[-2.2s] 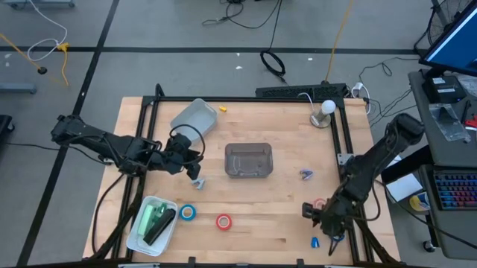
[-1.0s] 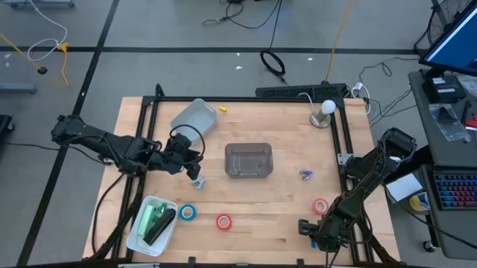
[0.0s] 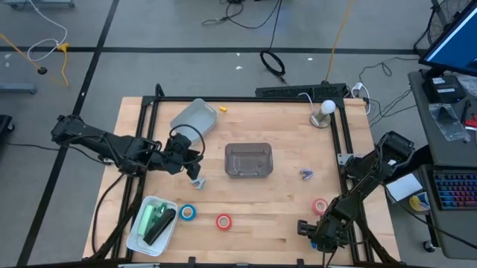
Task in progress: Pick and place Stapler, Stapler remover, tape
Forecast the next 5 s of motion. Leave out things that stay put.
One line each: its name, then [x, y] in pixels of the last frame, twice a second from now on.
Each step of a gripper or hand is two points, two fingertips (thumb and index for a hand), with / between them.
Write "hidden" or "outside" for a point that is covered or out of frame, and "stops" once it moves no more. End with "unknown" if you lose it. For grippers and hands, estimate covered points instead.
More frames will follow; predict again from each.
small blue stapler: [315, 243] [315, 244] [303, 235] [287, 207] [270, 172] [262, 153] [259, 150] [254, 151] [251, 150] [250, 148] [248, 146]
robot's left gripper: [201, 153]/[205, 156] [201, 152]/[205, 156] [202, 153]/[205, 156] [208, 152]/[211, 156] [234, 149]/[236, 155] [252, 148]/[255, 154] [253, 148]/[255, 155] [254, 147]/[256, 154] [255, 147]/[256, 154] [255, 148]/[256, 151] [254, 146]/[255, 149]
robot's right gripper: [319, 244]/[312, 243] [316, 245]/[312, 244] [308, 239]/[305, 238] [286, 210]/[284, 208] [263, 164]/[263, 161] [260, 152]/[260, 148] [258, 152]/[258, 149] [255, 152]/[255, 149] [251, 152]/[251, 149] [251, 152]/[251, 148] [251, 156]/[251, 148]

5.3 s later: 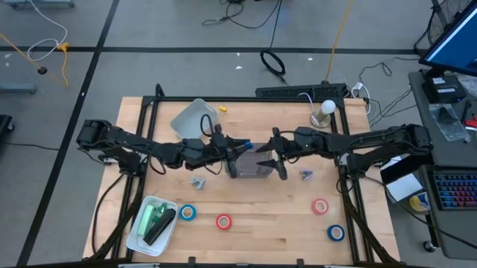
small blue stapler: [247, 145] hidden hidden hidden hidden hidden hidden hidden [159, 211] stops
robot's left gripper: [251, 142]/[252, 145] [213, 165]/[215, 167] [164, 206]/[167, 208] [154, 209]/[157, 210] [156, 210]/[159, 212] [155, 209]/[160, 212] [157, 210]/[164, 214] [182, 175]/[185, 177] [180, 140]/[183, 142] [185, 127]/[189, 129] [200, 103]/[204, 105]
robot's right gripper: [256, 163]/[255, 152] [265, 165]/[263, 154] [265, 165]/[263, 154] [265, 165]/[263, 155] [265, 165]/[263, 155] [264, 165]/[263, 155] [262, 162]/[261, 151] [244, 124]/[245, 114] [224, 105]/[227, 97] [222, 104]/[225, 98] [226, 94]/[228, 88]

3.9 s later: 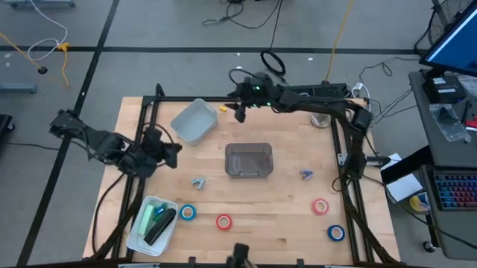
hand on the left: outside outside outside outside outside [203, 257]/[190, 248] [203, 254]/[192, 244] [207, 253]/[196, 240] outside outside outside
hand on the right: outside outside outside [265, 265]/[271, 249] [270, 258]/[277, 242] [275, 253]/[282, 237] stops
robot's left gripper: [181, 145]/[184, 146] [184, 131]/[187, 132] [197, 108]/[201, 110] [211, 89]/[213, 91] [225, 92]/[226, 95] [232, 105]/[232, 109] [227, 104]/[227, 107] [230, 103]/[230, 106] [230, 104]/[232, 107] [228, 102]/[232, 107] [223, 107]/[230, 113]
robot's right gripper: [225, 104]/[228, 96] [222, 105]/[225, 99] [224, 97]/[227, 92] [239, 73]/[242, 68] [247, 65]/[250, 60] stops

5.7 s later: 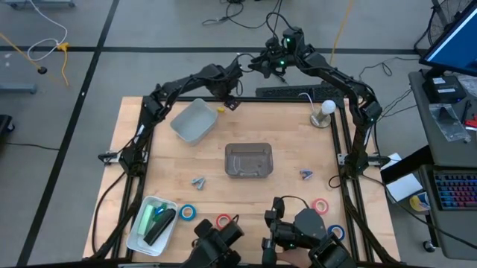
hand on the right: [276, 256]/[282, 240] [276, 256]/[282, 240] [276, 256]/[282, 240] [275, 256]/[282, 240] [275, 256]/[282, 240] [275, 256]/[282, 240] [275, 256]/[282, 240] [279, 260]/[284, 243] [286, 266]/[283, 247] stops
robot's left gripper: [220, 98]/[227, 104] [215, 105]/[222, 111] [216, 107]/[223, 113] [218, 107]/[224, 113] [220, 106]/[225, 111] [223, 105]/[228, 110] [230, 101]/[235, 106] [221, 112]/[225, 118] [215, 114]/[221, 121] [175, 163]/[183, 168] [150, 205]/[159, 208]
robot's right gripper: [248, 66]/[251, 61] [248, 65]/[251, 61] [248, 65]/[251, 60] [248, 65]/[251, 60] [248, 65]/[251, 60] [248, 65]/[251, 60] [248, 65]/[251, 60] [248, 67]/[251, 62] [249, 75]/[249, 72] stops

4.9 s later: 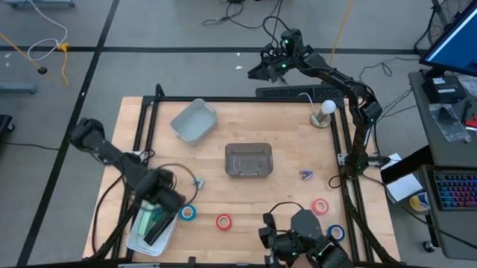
robot's left gripper: [155, 198]/[164, 201] [150, 226]/[159, 227] [153, 242]/[162, 243] [153, 245]/[162, 247] [151, 244]/[164, 247] [154, 239]/[167, 240] [149, 217]/[163, 218] [188, 177]/[200, 182] [197, 158]/[209, 165] [198, 162]/[208, 172] [198, 152]/[207, 162]
robot's right gripper: [249, 76]/[248, 73] [249, 76]/[248, 73] [247, 78]/[247, 75] [246, 80]/[245, 77] [246, 80]/[245, 77] [248, 81]/[246, 78] [267, 82]/[260, 80] [315, 106]/[306, 95] [323, 135]/[323, 124] [328, 162]/[329, 154] [330, 181]/[334, 174]

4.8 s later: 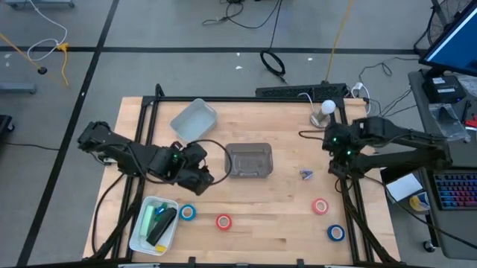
pink tape roll: [320, 206] [320, 206] [320, 206] [320, 206] hidden hidden [280, 169] [272, 145] [270, 143] [265, 146] [262, 147]
robot's left gripper: [198, 156]/[207, 166] [198, 143]/[207, 152] [203, 131]/[212, 141] [205, 129]/[213, 138] [206, 130]/[213, 140] [222, 139]/[227, 149] [244, 146]/[246, 160] [260, 145]/[262, 158] [265, 143]/[268, 155] [267, 145]/[269, 157] [266, 158]/[266, 160]
robot's right gripper: [330, 172]/[332, 165] [326, 194]/[331, 188] [324, 204]/[330, 198] [324, 206]/[330, 200] [328, 202]/[329, 201] [298, 202]/[299, 201] [275, 165]/[275, 164] [268, 142]/[268, 141] [266, 140]/[267, 139] [262, 141]/[262, 140] [258, 145]/[258, 144]

